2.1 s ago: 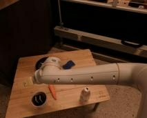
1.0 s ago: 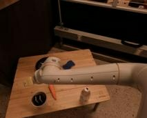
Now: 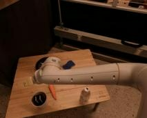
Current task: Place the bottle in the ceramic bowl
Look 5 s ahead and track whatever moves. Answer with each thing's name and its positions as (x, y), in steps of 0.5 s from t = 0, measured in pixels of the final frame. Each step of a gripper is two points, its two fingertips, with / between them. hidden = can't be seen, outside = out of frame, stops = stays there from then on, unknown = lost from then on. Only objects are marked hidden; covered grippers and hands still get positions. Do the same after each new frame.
robot's right gripper: (26, 84)/(44, 75) (35, 80)/(52, 75) (41, 77)/(57, 73) (47, 75)/(61, 73) (63, 72)/(75, 71) (64, 71)/(76, 70) (70, 69)/(84, 66) (76, 70)/(89, 68) (81, 69)/(96, 66) (83, 74)/(98, 71) (84, 77)/(99, 73)

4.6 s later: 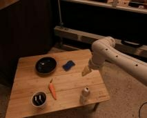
clear plastic bottle: (85, 96) (85, 96) (85, 96) (85, 96) (85, 96) (85, 96) (85, 96) (86, 96) (86, 95) (82, 88) (76, 79)
robot's right gripper: (83, 75)/(99, 72) (84, 78)/(99, 74) (78, 87)/(94, 80) (71, 92)/(88, 83) (73, 90)/(90, 82) (76, 91)/(93, 83) (79, 91)/(91, 85) (82, 92)/(92, 87) (83, 91)/(91, 87) (84, 88)/(86, 87) (78, 73)/(80, 72)

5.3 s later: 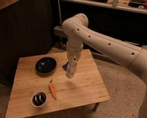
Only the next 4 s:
clear plastic bottle: (72, 68) (66, 59) (60, 55) (54, 52) (48, 51) (42, 52) (37, 55) (35, 58) (36, 60)
robot's right gripper: (73, 62)/(75, 61) (68, 52)/(70, 51) (62, 47)/(64, 46) (56, 44)/(58, 44) (49, 43)/(51, 43) (43, 44)/(45, 43) (37, 47)/(39, 46) (35, 51)/(37, 50) (34, 54)/(43, 52)

